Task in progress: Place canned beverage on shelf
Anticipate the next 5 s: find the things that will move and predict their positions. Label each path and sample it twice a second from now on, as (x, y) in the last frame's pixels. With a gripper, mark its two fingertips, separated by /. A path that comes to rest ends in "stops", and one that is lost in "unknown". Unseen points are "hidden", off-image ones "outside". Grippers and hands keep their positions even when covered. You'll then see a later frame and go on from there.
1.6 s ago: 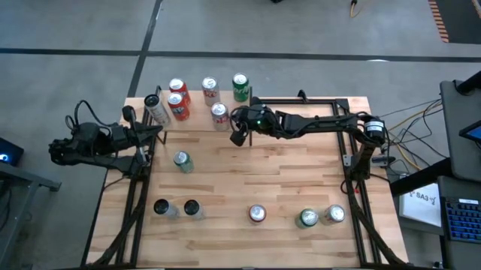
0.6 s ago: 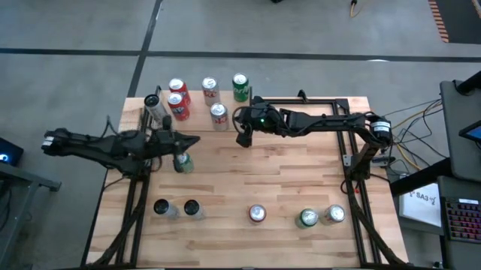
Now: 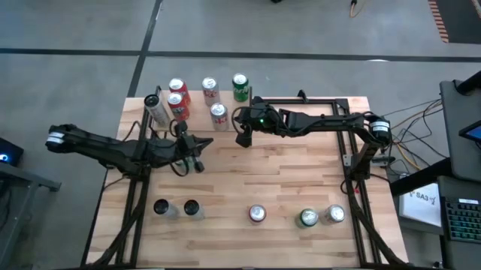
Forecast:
robot's left gripper: (213, 139)/(213, 139) (218, 134)/(218, 134) (221, 128)/(221, 128) (219, 124)/(219, 124) (214, 124)/(214, 124) (206, 126)/(206, 126) (210, 131)/(210, 131) (211, 127)/(211, 127) (209, 123)/(209, 123) (207, 120)/(207, 120) (206, 125)/(206, 125)
robot's right gripper: (234, 119)/(234, 119) (234, 120)/(234, 120) (234, 119)/(234, 119) (233, 118)/(233, 118) (228, 116)/(228, 116) (222, 120)/(222, 120) (223, 120)/(223, 120) (227, 122)/(227, 122) stops

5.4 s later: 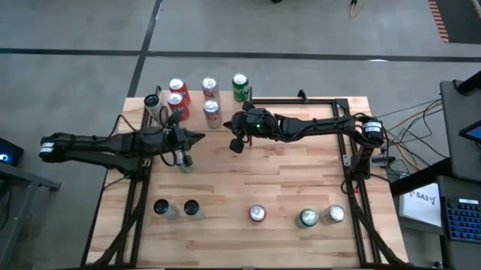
robot's left gripper: (205, 135)/(205, 135) (197, 128)/(197, 128) (193, 127)/(193, 127) stops
robot's right gripper: (223, 124)/(223, 124) (222, 127)/(222, 127) (219, 130)/(219, 130) (217, 126)/(217, 126) (216, 125)/(216, 125) (210, 127)/(210, 127) (216, 125)/(216, 125) (217, 120)/(217, 120) stops

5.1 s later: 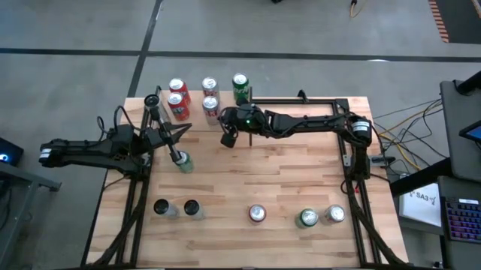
robot's left gripper: (191, 124)/(191, 124) (192, 126)/(192, 126) (207, 129)/(207, 129) (210, 120)/(210, 120) (208, 114)/(208, 114) (208, 113)/(208, 113) (203, 112)/(203, 112) (207, 118)/(207, 118) (209, 118)/(209, 118) (208, 114)/(208, 114) (206, 113)/(206, 113)
robot's right gripper: (218, 118)/(218, 118) (223, 108)/(223, 108) (224, 105)/(224, 105) (222, 103)/(222, 103) (220, 107)/(220, 107) (220, 109)/(220, 109) (220, 110)/(220, 109) (223, 102)/(223, 102) (222, 104)/(222, 104) stops

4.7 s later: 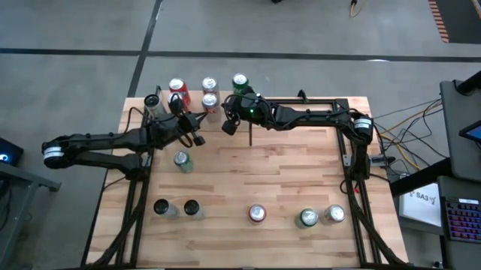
robot's left gripper: (206, 113)/(206, 113) (206, 113)/(206, 113) (206, 113)/(206, 113) (206, 113)/(206, 113) (206, 113)/(206, 113) (204, 115)/(204, 115) (203, 141)/(203, 141) (193, 150)/(193, 150) (197, 154)/(197, 154) stops
robot's right gripper: (221, 104)/(221, 104) (220, 106)/(220, 106) (220, 105)/(220, 105) (220, 102)/(220, 101) (220, 102)/(220, 102) (222, 106)/(222, 106) (231, 128)/(231, 128) (243, 162)/(243, 162) (262, 198)/(262, 198) (315, 201)/(315, 201) (317, 209)/(317, 209)

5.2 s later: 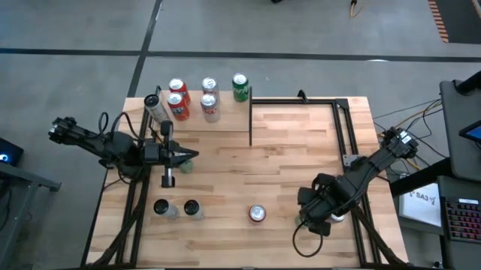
robot's right gripper: (315, 210)/(316, 208) (313, 223)/(312, 206) (309, 227)/(309, 210) (309, 227)/(308, 209) (310, 226)/(309, 208) (310, 226)/(309, 209) (309, 226)/(308, 209) (309, 226)/(307, 211) (308, 225)/(307, 211) (302, 222)/(302, 207) (299, 223)/(297, 204)

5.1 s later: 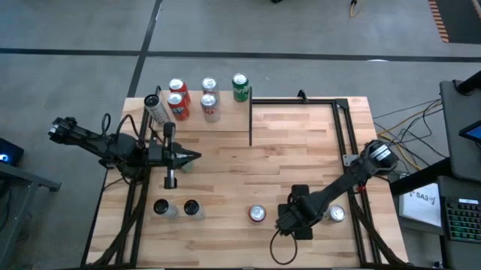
green soda can: hidden hidden hidden hidden hidden hidden hidden hidden (242, 154) (237, 154) (226, 151)
robot's left gripper: (200, 155)/(200, 155) (200, 155)/(200, 155) (201, 155)/(201, 155) (200, 156)/(200, 156) (215, 161)/(215, 169) (230, 147)/(236, 167) (241, 146)/(248, 164) (246, 146)/(254, 163) (246, 147)/(252, 161) (243, 145)/(249, 160) (221, 137)/(227, 154)
robot's right gripper: (299, 223)/(297, 204) (302, 217)/(301, 202) (293, 197)/(295, 181) (263, 170)/(264, 155) (254, 159)/(252, 143) (253, 159)/(252, 143) (251, 159)/(250, 143) (247, 162)/(248, 146) (246, 165)/(246, 147) (246, 156)/(245, 137) (240, 147)/(238, 126)

